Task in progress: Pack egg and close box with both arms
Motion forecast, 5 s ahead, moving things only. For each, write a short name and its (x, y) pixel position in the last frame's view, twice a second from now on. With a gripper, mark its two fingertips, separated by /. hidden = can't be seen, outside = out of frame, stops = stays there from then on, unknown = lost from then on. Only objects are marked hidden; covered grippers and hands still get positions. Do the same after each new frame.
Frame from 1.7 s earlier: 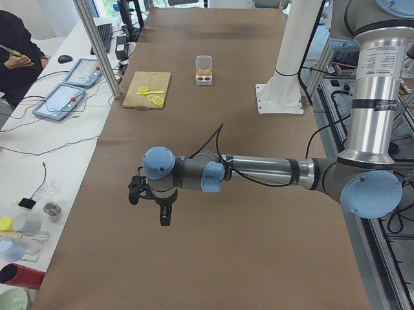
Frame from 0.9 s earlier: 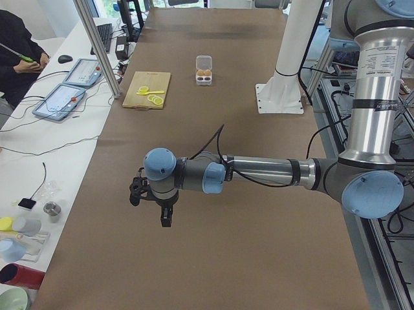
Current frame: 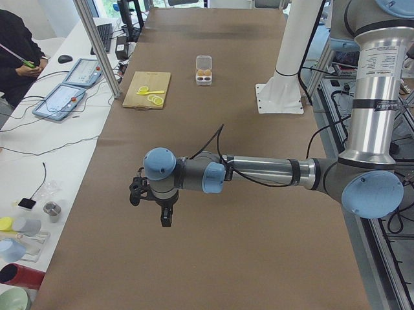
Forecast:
robot's left gripper: (169, 222)/(171, 198) (169, 222)/(171, 198) (167, 217)/(169, 194) (163, 188)/(169, 167) (163, 177)/(170, 158) (173, 169)/(176, 151) (185, 170)/(186, 153) (190, 169)/(191, 153) (193, 170)/(194, 156) (196, 171)/(196, 158) (196, 175)/(197, 163)

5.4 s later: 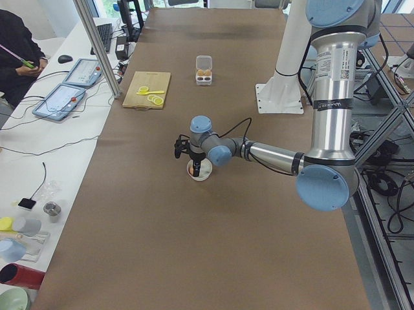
brown egg: (193, 170) (193, 170) (193, 170) (194, 168) (197, 162) (200, 156) (186, 124) (191, 101) (201, 72) (202, 71) (204, 73)
robot's left gripper: (195, 176)/(196, 164) (194, 177)/(195, 165) (194, 177)/(195, 166) (195, 176)/(196, 166) (200, 174)/(201, 164) (201, 163)/(203, 152) (187, 125)/(186, 114) (193, 94)/(191, 84) (202, 78)/(199, 68) (206, 76)/(204, 67) (207, 79)/(205, 70)

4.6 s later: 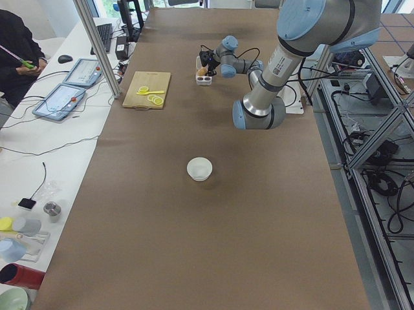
robot's left gripper: (206, 77)/(204, 68) (207, 79)/(205, 70) (210, 79)/(207, 66) (209, 78)/(207, 65) (199, 78)/(197, 64) (187, 77)/(184, 62) (179, 83)/(175, 68) (179, 87)/(175, 71) (179, 89)/(175, 73) (178, 96)/(175, 81) (175, 118)/(171, 103)
robot's right gripper: (201, 6)/(201, 3) (201, 5)/(201, 3) (201, 5)/(201, 3) (200, 4)/(200, 2) (199, 7)/(200, 5) (199, 22)/(200, 20) (202, 46)/(202, 45) (207, 57)/(207, 57) (204, 67)/(204, 67) (198, 66)/(199, 65) (185, 40)/(188, 38)

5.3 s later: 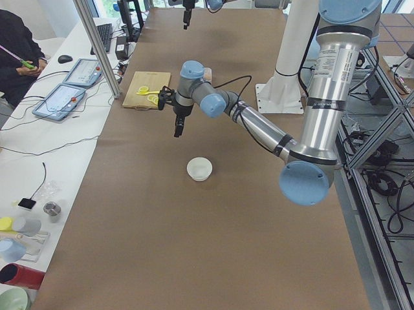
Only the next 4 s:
robot's left gripper: (176, 140)/(178, 125) (173, 172)/(176, 154) (180, 196)/(181, 177) (181, 209)/(178, 188) (180, 217)/(179, 194) (181, 219)/(180, 196) stops
robot's right gripper: (186, 29)/(188, 25) (191, 13)/(190, 7) (195, 0)/outside outside (201, 0)/outside outside outside stops

